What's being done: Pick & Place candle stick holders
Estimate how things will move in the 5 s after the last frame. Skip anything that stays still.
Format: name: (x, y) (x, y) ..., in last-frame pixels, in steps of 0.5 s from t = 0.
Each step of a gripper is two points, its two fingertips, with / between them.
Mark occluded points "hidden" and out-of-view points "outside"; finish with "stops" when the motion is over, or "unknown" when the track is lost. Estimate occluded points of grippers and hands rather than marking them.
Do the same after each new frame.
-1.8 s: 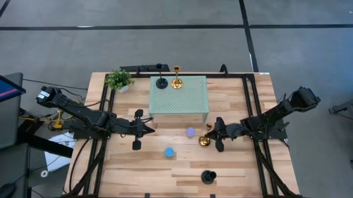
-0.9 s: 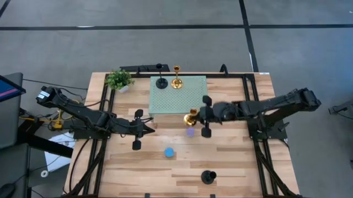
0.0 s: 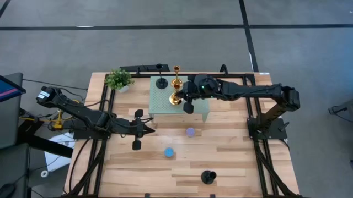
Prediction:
robot's right gripper: (175, 94)/(175, 94) (177, 94)/(177, 94) (177, 93)/(177, 93) (173, 95)/(173, 95) (173, 95)/(173, 95) (176, 94)/(176, 94) (176, 97)/(177, 93) (187, 103)/(187, 99) (201, 129)/(201, 125) (202, 141)/(201, 137) (198, 142)/(197, 140)

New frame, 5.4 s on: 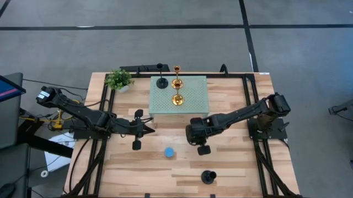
robot's right gripper: (194, 141)/(194, 140) (191, 137)/(191, 135) (192, 146)/(191, 144) (191, 148)/(191, 146) (193, 144)/(194, 143) (196, 143)/(198, 142) (192, 142)/(194, 141) (194, 137)/(196, 137) (191, 131)/(195, 131) (191, 136)/(194, 135) (192, 136)/(192, 136)

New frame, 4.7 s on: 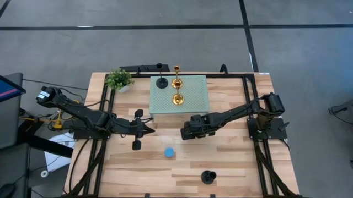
robot's right gripper: (191, 136)/(194, 135) (192, 138)/(192, 138) (190, 137)/(190, 137) (198, 115)/(198, 115) (201, 90)/(201, 90) (197, 84)/(197, 84) (197, 81)/(197, 81) (197, 82)/(197, 82) (197, 82)/(198, 82) (197, 81)/(199, 79) (195, 88)/(197, 86)

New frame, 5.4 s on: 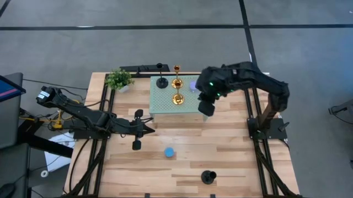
robot's left gripper: (155, 131)/(155, 131) (155, 131)/(155, 131) (155, 131)/(155, 131) (155, 131)/(155, 131) (155, 131)/(155, 131) (155, 131)/(155, 131) (156, 131)/(156, 131) (156, 141)/(156, 141) (161, 142)/(161, 142) (162, 140)/(162, 144) (160, 145)/(159, 151)
robot's right gripper: (199, 100)/(200, 97) (202, 110)/(203, 107) (203, 112)/(203, 109) (203, 121)/(204, 119) (202, 131)/(203, 129) (193, 140)/(193, 138) (192, 141)/(192, 139) (187, 132)/(187, 129) (191, 132)/(191, 129) (193, 132)/(193, 129) (196, 131)/(196, 129)

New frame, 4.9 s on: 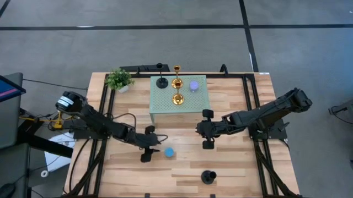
blue candle: (169, 152) (170, 152) (172, 153) (172, 153) (172, 152) (173, 151) (173, 150) (173, 150) (173, 150) (173, 150) (175, 146)
robot's left gripper: (161, 143)/(160, 150) (165, 148)/(164, 154) (166, 149)/(166, 156) (168, 149)/(167, 159) (171, 148)/(170, 160) (176, 145)/(175, 157) (177, 147)/(176, 157) (177, 147)/(176, 156) stops

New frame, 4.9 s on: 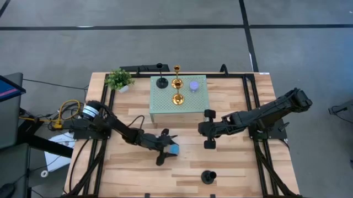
blue candle: (174, 149) (176, 136) (183, 128) (189, 121) (196, 113) (196, 110) (196, 106) stops
robot's left gripper: (178, 146)/(177, 156) (181, 132)/(180, 142) (186, 120)/(187, 129) (195, 115)/(197, 124) (198, 107)/(202, 116) (197, 100)/(202, 109) (197, 97)/(202, 105) (197, 98)/(202, 106) (197, 98)/(202, 108) (197, 98)/(202, 108) (198, 116)/(201, 129)
robot's right gripper: (199, 130)/(199, 130) (206, 133)/(206, 133) (210, 136)/(210, 136) (211, 136)/(211, 136) (212, 138)/(212, 138) stops

